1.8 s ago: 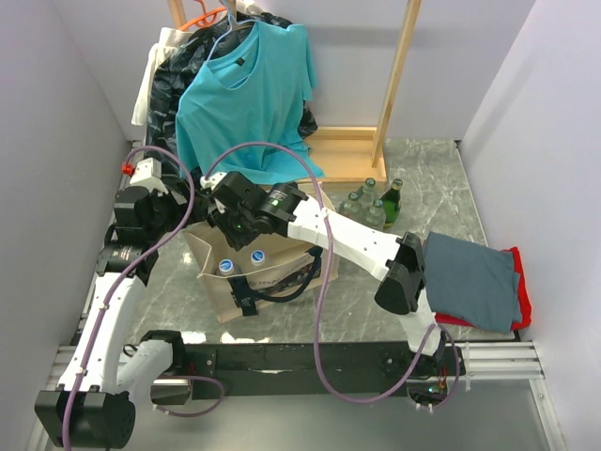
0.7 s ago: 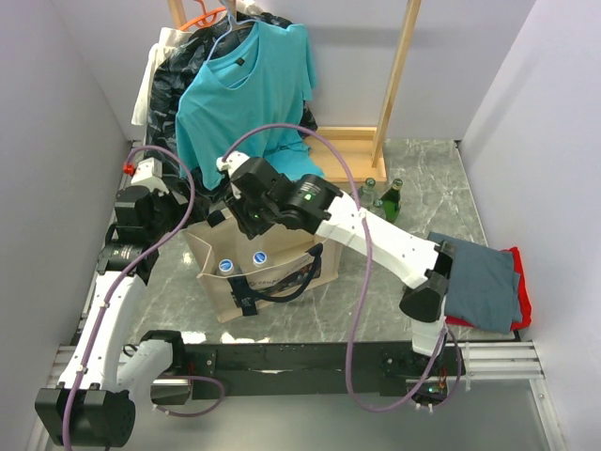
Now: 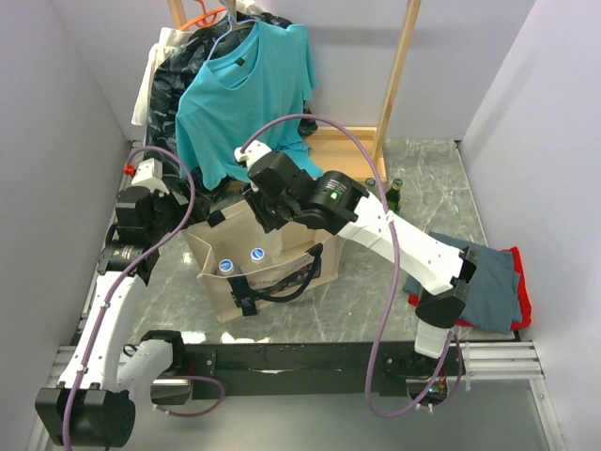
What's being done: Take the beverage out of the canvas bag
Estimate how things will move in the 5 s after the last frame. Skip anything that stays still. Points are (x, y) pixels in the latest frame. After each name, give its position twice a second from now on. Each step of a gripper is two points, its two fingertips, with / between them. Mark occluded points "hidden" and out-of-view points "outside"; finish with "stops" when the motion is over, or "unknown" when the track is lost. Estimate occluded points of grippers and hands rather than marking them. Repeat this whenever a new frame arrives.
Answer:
clear blue-capped plastic bottle: (270, 236) (284, 227) (305, 214) (322, 206) (336, 204) (365, 205) (386, 218) (384, 230) (369, 235) (359, 237) (353, 237)
robot's right gripper: (259, 218)/(270, 210) (276, 205)/(287, 197) (299, 193)/(312, 186) (323, 182)/(338, 177) (336, 173)/(351, 168) (378, 167)/(395, 165) (392, 191)/(407, 190) (386, 204)/(401, 204) (371, 207)/(384, 207) (359, 208)/(372, 208) (352, 208)/(364, 208)

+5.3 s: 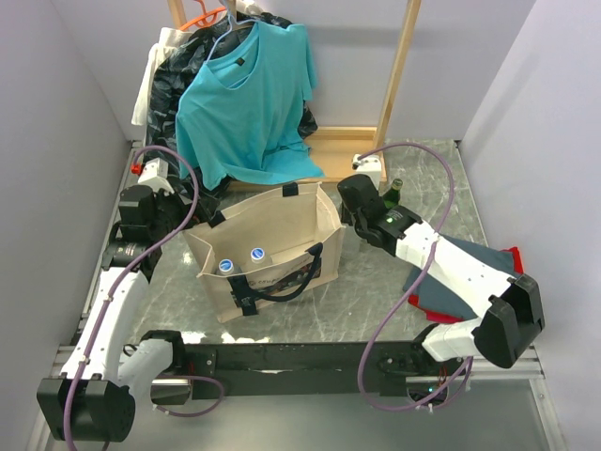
robot's right gripper: (349, 207)/(361, 207) (348, 207)/(360, 207) (347, 206)/(360, 207) (346, 202)/(365, 203) (341, 180)/(363, 179) (273, 217)/(293, 207) (252, 240)/(277, 220) (237, 266)/(263, 242) (237, 270)/(262, 247) (238, 271)/(263, 247) (242, 273)/(268, 251)

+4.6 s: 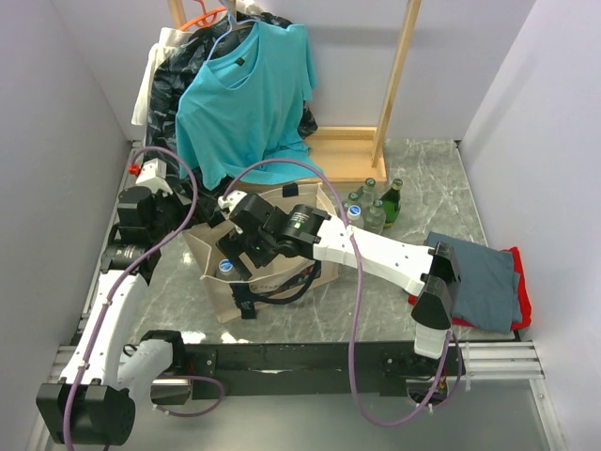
robot's right gripper: (240, 271)/(266, 248) (242, 273)/(269, 251) (243, 273)/(269, 251) (249, 270)/(264, 258) (254, 266)/(264, 258) (255, 265)/(265, 257) (264, 259)/(273, 251) (267, 249)/(277, 240) (268, 242)/(278, 234) (269, 224)/(281, 216) (275, 219)/(286, 211)

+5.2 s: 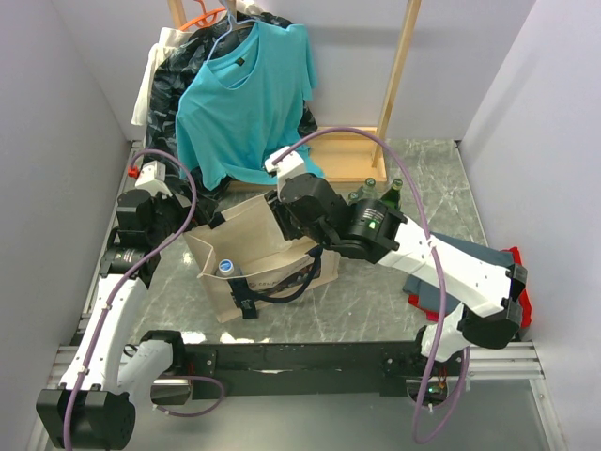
robot's right gripper: (278, 215)/(290, 208) (281, 218)/(292, 211) (276, 224)/(286, 218) (271, 224)/(279, 220) (271, 219)/(275, 217) (266, 220)/(280, 213) (264, 220)/(279, 213) (267, 223)/(286, 214) (272, 227)/(287, 220) (274, 227)/(285, 222) (279, 228)/(290, 223)

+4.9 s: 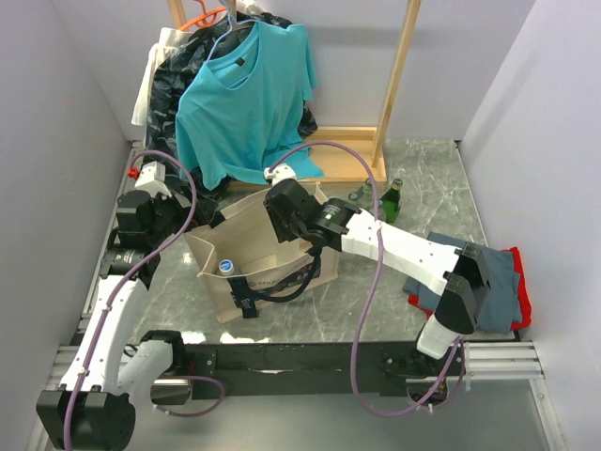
clear blue-capped plastic bottle: (287, 247) (291, 240) (301, 229) (312, 219) (323, 210) (348, 195) (380, 206) (394, 222) (384, 233) (374, 240) (372, 240)
robot's right gripper: (278, 229)/(289, 223) (280, 214)/(292, 208) (288, 202)/(301, 197) (310, 188)/(323, 182) (320, 174)/(334, 170) (356, 157)/(372, 154) (386, 164)/(402, 163) (402, 182)/(417, 183) (390, 197)/(403, 198) (380, 208)/(392, 209) (377, 209)/(389, 210)

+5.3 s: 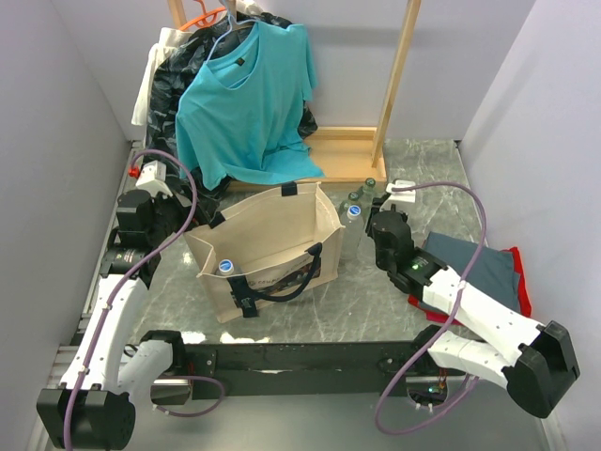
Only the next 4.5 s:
robot's right gripper: (376, 209)/(388, 211) (376, 209)/(388, 211) (370, 201)/(395, 206) (371, 165)/(400, 171) (329, 169)/(360, 165) (279, 195)/(309, 182) (261, 209)/(289, 193) (242, 230)/(267, 211) (226, 252)/(248, 232) (216, 258)/(237, 238)

